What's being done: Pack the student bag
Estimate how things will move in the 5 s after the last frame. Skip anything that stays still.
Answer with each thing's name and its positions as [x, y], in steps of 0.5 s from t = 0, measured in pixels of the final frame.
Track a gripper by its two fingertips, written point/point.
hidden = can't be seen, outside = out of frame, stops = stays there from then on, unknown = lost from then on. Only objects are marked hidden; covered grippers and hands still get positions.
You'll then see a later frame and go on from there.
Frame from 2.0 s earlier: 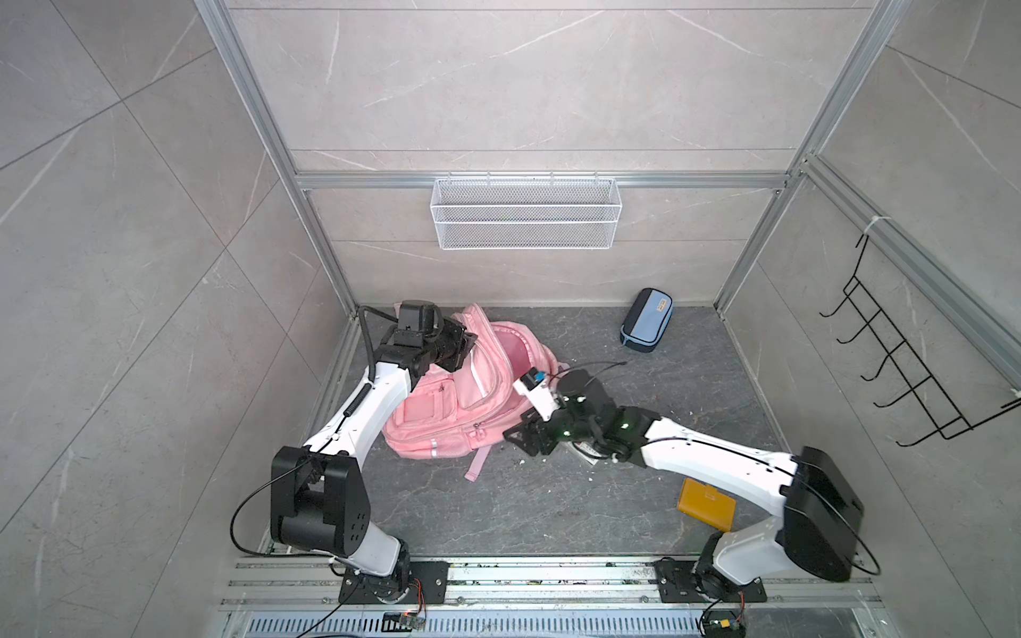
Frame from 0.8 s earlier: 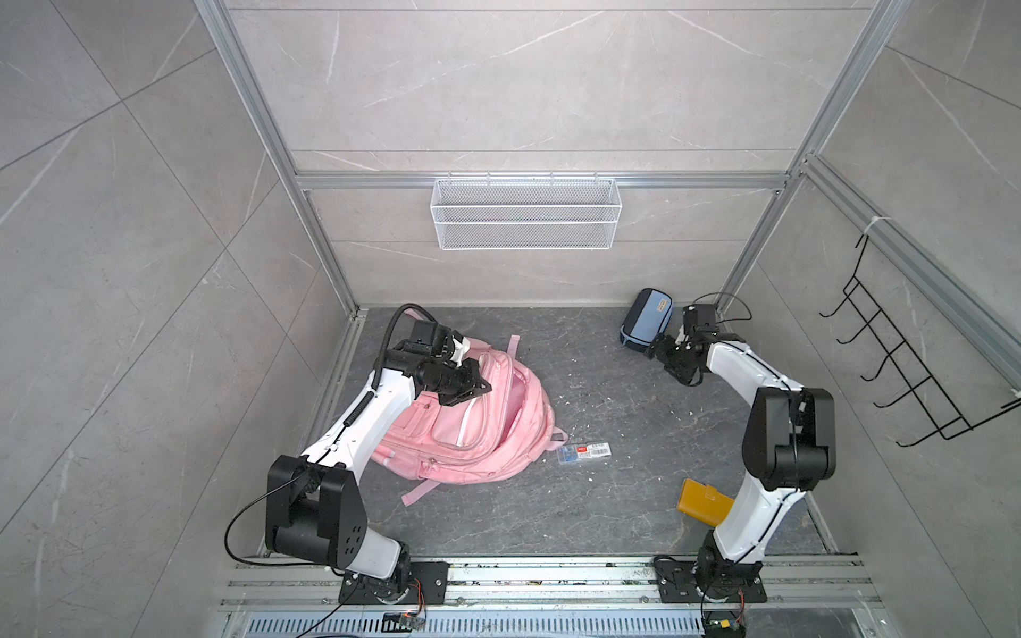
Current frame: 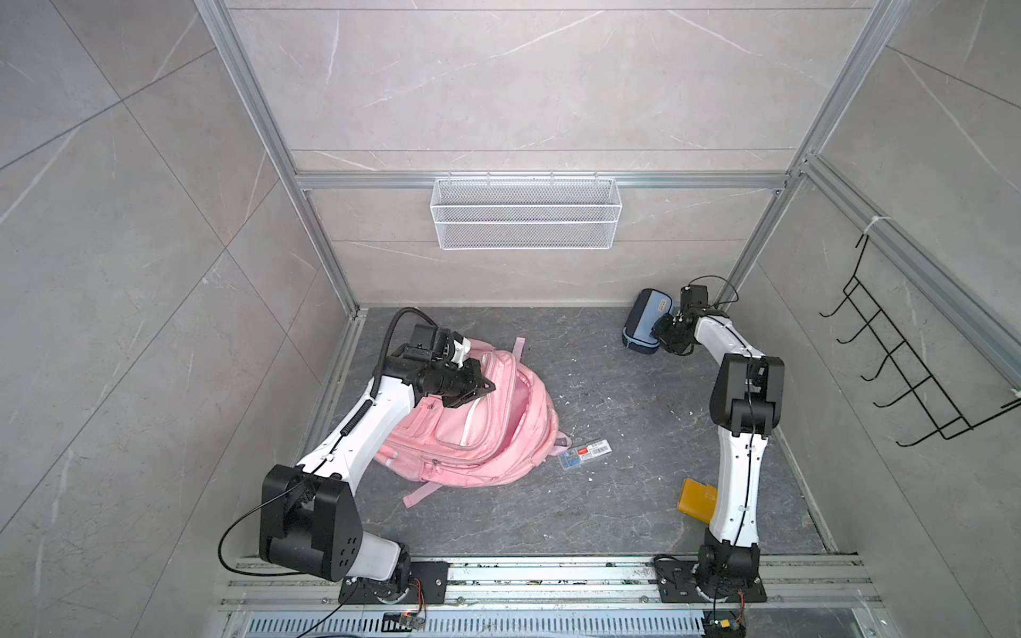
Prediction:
blue pencil case: [646, 321] [644, 324] [585, 342] [535, 372] hidden hidden hidden hidden hidden hidden hidden
left gripper: [496, 384]/[491, 391] [496, 381]/[491, 388] [486, 363]/[481, 369] [482, 348]/[477, 354] [485, 340]/[480, 347] [490, 336]/[486, 342] [491, 338]/[487, 345] [491, 343]/[487, 349] [508, 346]/[503, 353] [506, 358]/[502, 370] [453, 416]/[466, 436]
right gripper: [659, 322]/[656, 337] [659, 327]/[654, 341] [610, 352]/[610, 362] [557, 378]/[558, 386] [523, 382]/[526, 391] [505, 369]/[509, 382] [514, 370]/[518, 385] [530, 375]/[533, 392] [545, 385]/[547, 400] [547, 398]/[551, 413] [517, 447]/[522, 453]

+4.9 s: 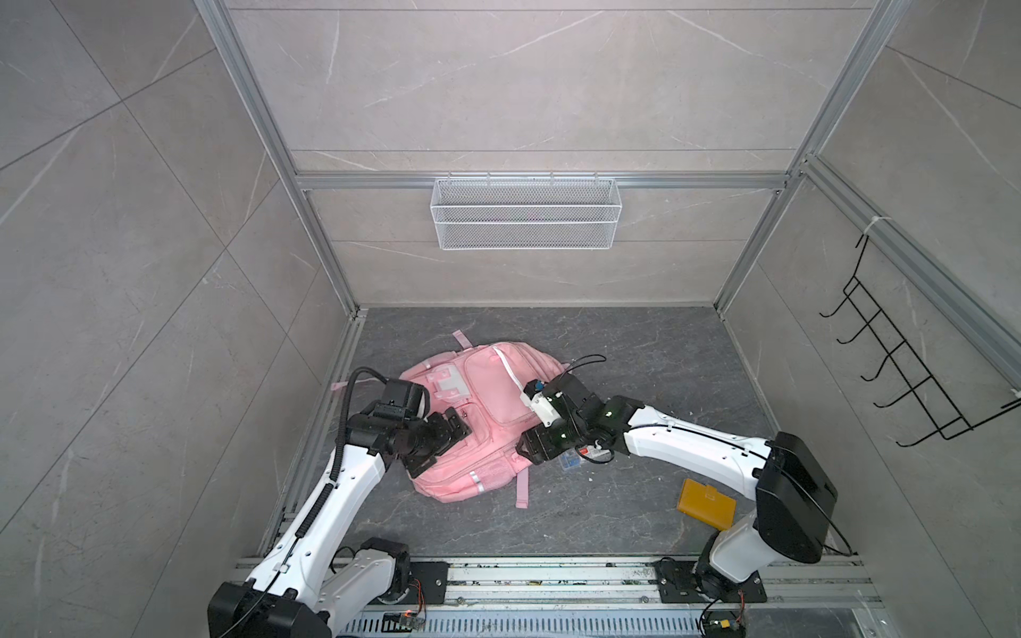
pink backpack: [479, 415] [478, 414] [479, 412] [485, 407] [483, 402] [473, 402] [470, 401] [469, 398] [474, 394] stops
left gripper: [455, 412]/[469, 432] [448, 435]/[456, 449] [440, 452]/[444, 461] [429, 437]/[435, 449] [430, 411]/[438, 425] [455, 394]/[470, 413] [462, 426]/[471, 438] [452, 426]/[458, 434] [435, 396]/[445, 408] [430, 368]/[445, 385] [465, 400]/[478, 412]
right gripper: [517, 447]/[522, 453] [517, 447]/[522, 455] [520, 447]/[524, 455] [537, 437]/[542, 446] [548, 429]/[553, 438] [520, 446]/[525, 453] [509, 451]/[516, 459] [519, 437]/[525, 445] [520, 428]/[526, 436] [511, 427]/[517, 435] [505, 431]/[512, 439]

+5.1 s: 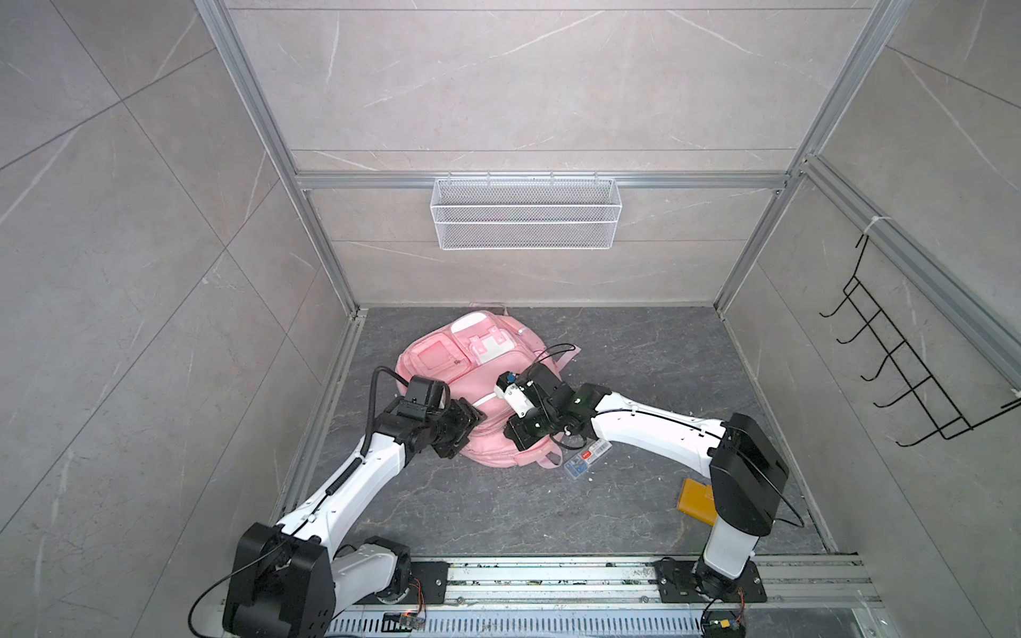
left gripper: [472, 407]/[485, 418] [477, 423]/[480, 431] [477, 418]/[480, 426] [461, 400]/[467, 410] [445, 382]/[453, 394] [439, 380]/[451, 397] [461, 400]/[471, 411] [465, 410]/[472, 419] [464, 417]/[469, 425] [463, 421]/[469, 427] [458, 424]/[465, 432]
right gripper: [504, 432]/[510, 440] [504, 435]/[510, 443] [509, 431]/[515, 439] [518, 424]/[524, 432] [527, 417]/[533, 425] [518, 414]/[523, 422] [487, 427]/[494, 435] [495, 427]/[501, 434] [514, 415]/[519, 422] [530, 400]/[534, 407] [531, 400]/[536, 407]

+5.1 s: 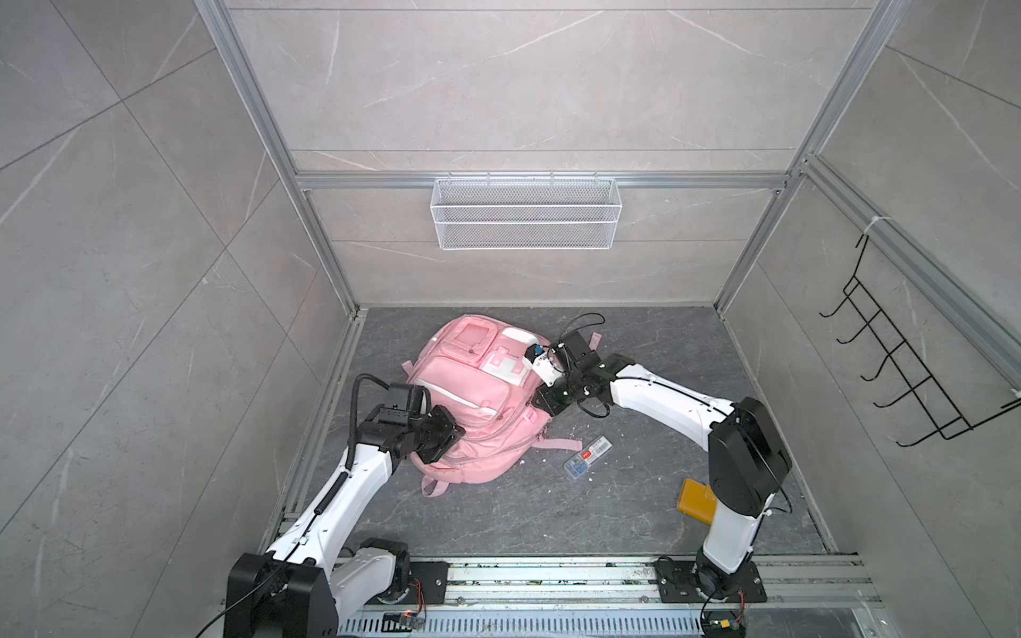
pink backpack: [480, 397] [479, 399] [479, 399] [479, 399] [479, 399] [479, 399] [479, 399] [480, 396] [486, 378] stops
left gripper: [458, 424]/[464, 432] [455, 424]/[463, 432] [421, 388]/[436, 408] [414, 382]/[425, 399] [416, 384]/[429, 402] [420, 396]/[431, 411] [421, 406]/[432, 421] [424, 424]/[434, 436] [462, 429]/[471, 444] [472, 352]/[475, 366] [472, 371]/[475, 384]
right gripper: [531, 400]/[536, 407] [522, 405]/[528, 412] [514, 408]/[522, 415] [505, 422]/[515, 427] [506, 427]/[515, 432] [502, 429]/[512, 432] [501, 434]/[511, 437] [508, 425]/[518, 430] [534, 393]/[541, 401] [536, 394]/[542, 402] [542, 403]/[549, 411]

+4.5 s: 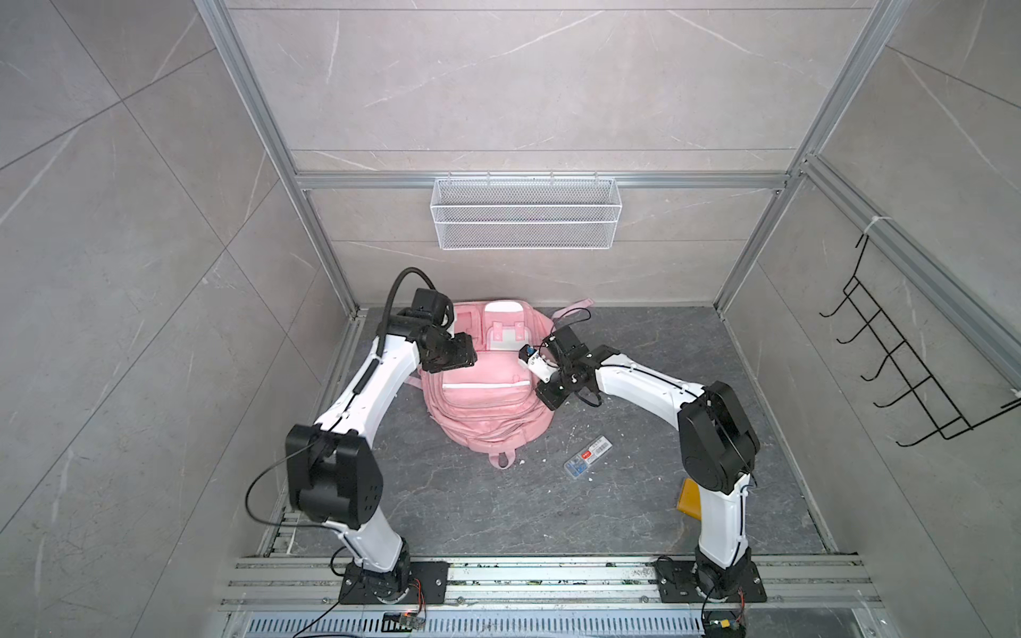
pink backpack: [487, 376] [490, 384] [494, 391] [498, 399] [499, 400] [496, 403] stops
left gripper: [472, 346]/[475, 360] [472, 373]/[475, 385] [471, 400]/[475, 410] [471, 427]/[475, 435] [472, 427]/[477, 435] [476, 434]/[480, 442] [489, 389]/[492, 407] [497, 370]/[497, 387] [497, 385]/[495, 397] [497, 393]/[494, 406] [491, 394]/[491, 404]
right gripper: [536, 394]/[542, 402] [543, 404]/[549, 412] [550, 414]/[556, 422] [557, 424]/[563, 432] [555, 443]/[562, 451] [546, 433]/[552, 441] [548, 420]/[555, 428] [551, 410]/[557, 418] [549, 402]/[556, 410] stops

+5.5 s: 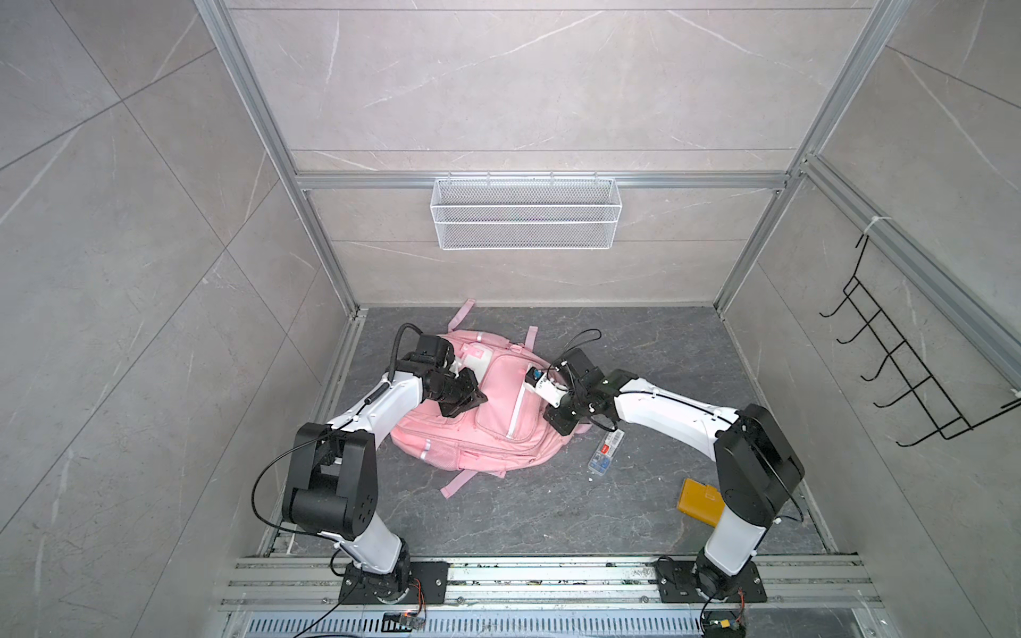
pink backpack: [482, 405] [477, 404] [467, 427] [466, 427] [465, 427] stops
left gripper: [483, 392]/[485, 402] [479, 394]/[477, 402] [479, 405]/[477, 413] [476, 402]/[475, 410] [474, 398]/[472, 406] [472, 396]/[471, 404] [472, 396]/[470, 404] [471, 396]/[469, 404] [471, 396]/[469, 404] [471, 396]/[469, 404] [472, 373]/[458, 392]
right gripper: [544, 416]/[550, 424] [528, 419]/[534, 427] [531, 391]/[538, 399] [534, 399]/[541, 407] [537, 407]/[543, 415] [539, 415]/[545, 423] [536, 426]/[543, 434] [532, 436]/[539, 444] [524, 441]/[530, 449] [512, 443]/[518, 451] [506, 440]/[514, 448]

